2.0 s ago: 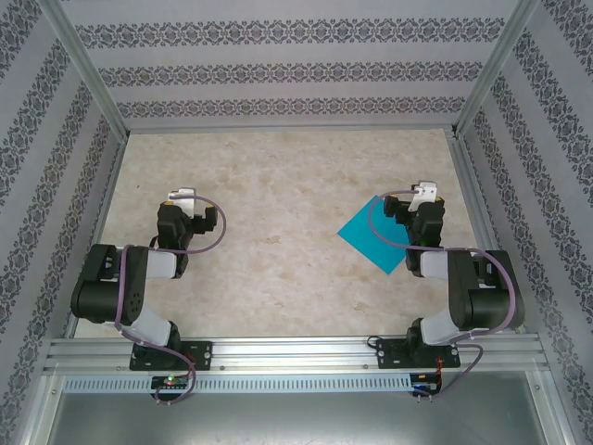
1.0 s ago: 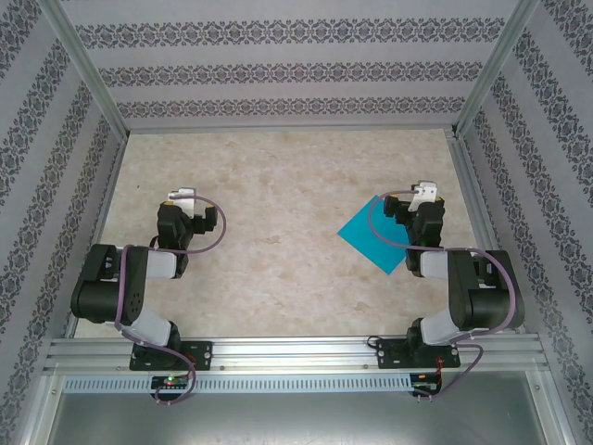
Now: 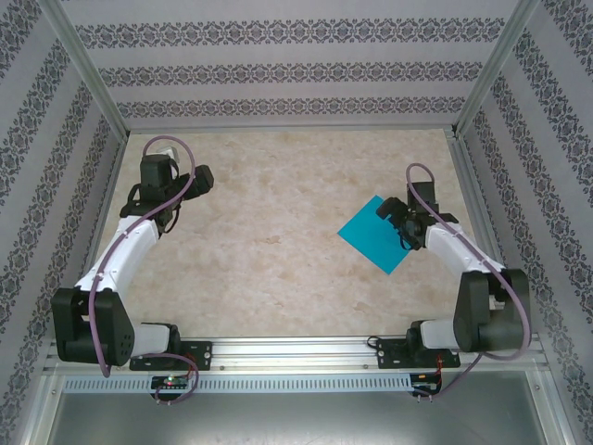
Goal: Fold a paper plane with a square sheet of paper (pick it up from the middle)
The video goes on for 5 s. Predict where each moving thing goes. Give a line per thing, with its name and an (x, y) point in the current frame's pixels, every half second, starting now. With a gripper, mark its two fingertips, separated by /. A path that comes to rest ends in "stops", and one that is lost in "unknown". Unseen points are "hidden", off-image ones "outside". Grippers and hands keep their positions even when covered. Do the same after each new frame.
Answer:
teal square paper sheet: (382, 234) (382, 234) (338, 228) (316, 227) (309, 229) (314, 235) (321, 244) (321, 244) (321, 244) (319, 243) (311, 240)
robot's left gripper: (175, 185)/(205, 174) (184, 189)/(213, 178) (186, 192)/(214, 181) (186, 193)/(214, 182) (183, 196)/(211, 183) (184, 197)/(212, 183) (189, 197)/(216, 184) (193, 200)/(219, 186) (194, 202)/(220, 188) (194, 202)/(220, 188) (201, 210)/(225, 194)
robot's right gripper: (384, 212)/(406, 233) (367, 213)/(391, 232) (327, 216)/(354, 228) (278, 224)/(306, 224) (259, 228)/(279, 230) (274, 259)/(295, 256) (290, 236)/(321, 232) (303, 245)/(333, 237) (305, 249)/(332, 242) (307, 249)/(330, 243) (291, 239)/(298, 240)

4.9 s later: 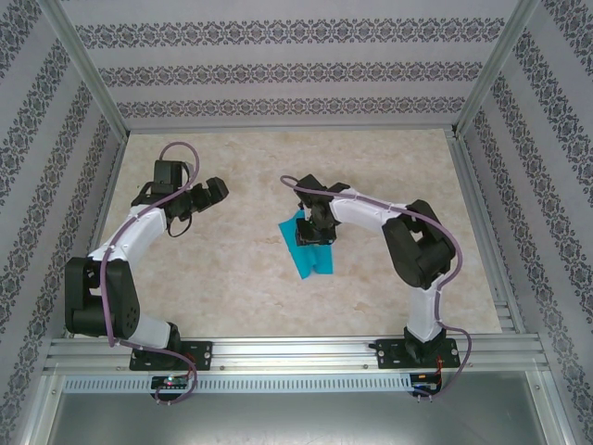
teal square paper sheet: (310, 241) (313, 238) (316, 234) (319, 234) stops
robot's left gripper: (198, 207)/(223, 192) (214, 212)/(238, 198) (230, 215)/(252, 202) (251, 220)/(271, 210) (273, 222)/(290, 215) (291, 219)/(303, 214) (298, 221)/(305, 218) (304, 221)/(309, 219) (309, 221)/(311, 220) (310, 227)/(311, 227) (309, 229)/(310, 229)
robot's right gripper: (302, 245)/(310, 245) (282, 224)/(288, 227) (309, 230)/(319, 234) (320, 232)/(338, 235) (322, 235)/(339, 238) stops

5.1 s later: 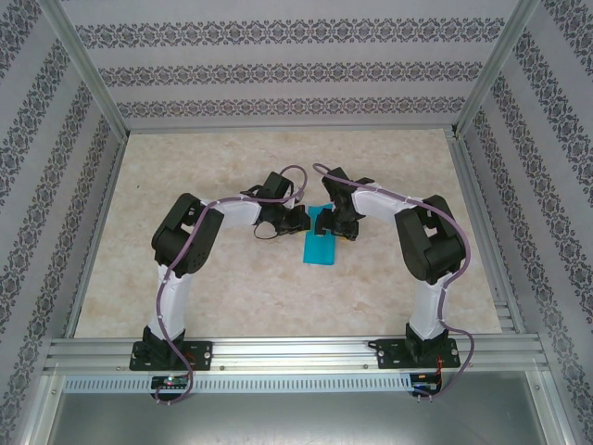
robot's right gripper: (320, 236)/(339, 240) (326, 215)/(343, 222) (315, 221)/(315, 221) (316, 233)/(316, 233) (319, 233)/(319, 234) (337, 237)/(337, 237) (320, 223)/(321, 223) (333, 226)/(333, 226) (322, 204)/(322, 204) (321, 217)/(321, 217) (337, 209)/(338, 209)

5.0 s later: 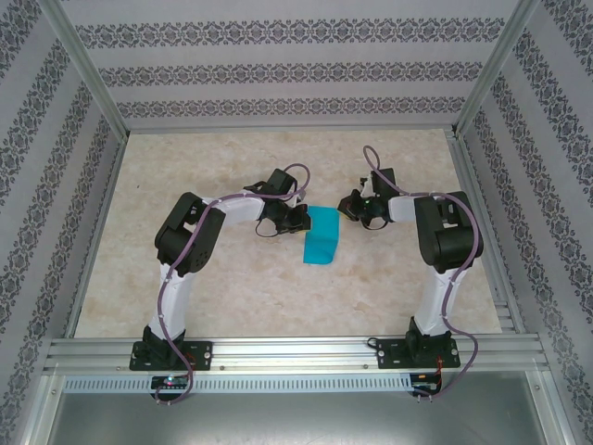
robot's left gripper: (307, 232)/(307, 232) (307, 232)/(307, 232) (307, 232)/(307, 232) (307, 232)/(307, 232) (307, 232)/(307, 232) (307, 232)/(307, 232) (307, 232)/(307, 232) (305, 230)/(307, 229) (257, 221)/(263, 218) (248, 229)/(255, 226) (248, 229)/(255, 226)
robot's right gripper: (338, 209)/(338, 209) (324, 229)/(324, 229) (323, 241)/(323, 241) (323, 246)/(324, 246) (330, 261)/(330, 261) (319, 233)/(319, 233) (324, 253)/(325, 253) (320, 260)/(321, 260) (287, 243)/(287, 243) (302, 233)/(307, 236) (306, 259)/(308, 260)

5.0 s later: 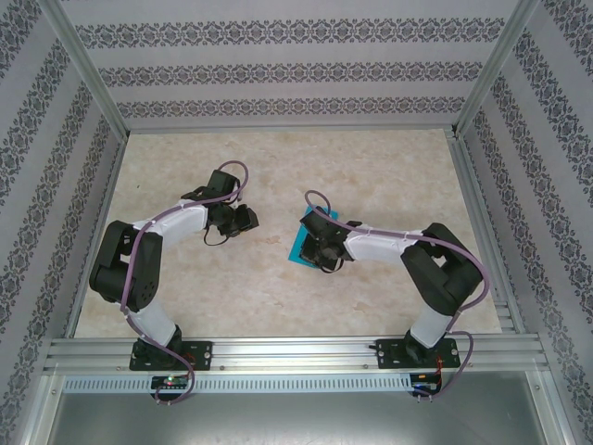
robot's left gripper: (248, 229)/(255, 226) (249, 232)/(256, 229) (274, 239)/(274, 239) (301, 244)/(301, 244) (306, 247)/(307, 247) (307, 248)/(307, 248) (304, 250)/(304, 250) (304, 250)/(304, 250) (304, 250)/(304, 250) (305, 250)/(305, 250) (312, 245)/(312, 245)
robot's right gripper: (306, 259)/(308, 260) (285, 244)/(287, 246) (307, 227)/(308, 227) (311, 235)/(311, 235) (311, 238)/(312, 238) (311, 238)/(311, 238) (314, 235)/(314, 235) (333, 217)/(333, 217) (320, 216)/(320, 216) (313, 234)/(313, 234) (313, 234)/(313, 234)

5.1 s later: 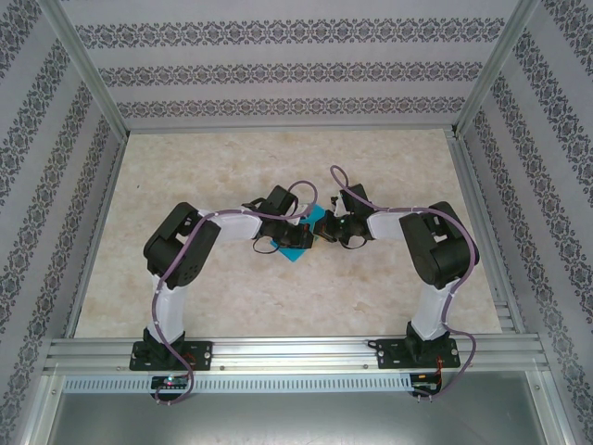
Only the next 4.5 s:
robot's left gripper: (312, 246)/(312, 246) (305, 250)/(305, 250) (295, 263)/(295, 263) (278, 247)/(280, 247) (219, 220)/(244, 212) (207, 219)/(235, 208) (219, 224)/(244, 212) (244, 236)/(263, 225) (272, 262)/(288, 254) (282, 264)/(297, 257)
robot's right gripper: (313, 234)/(313, 234) (312, 234)/(312, 234) (311, 234)/(311, 234) (309, 229)/(309, 229) (277, 227)/(280, 227) (275, 243)/(278, 243) (297, 250)/(307, 249) (301, 239)/(309, 240) stops

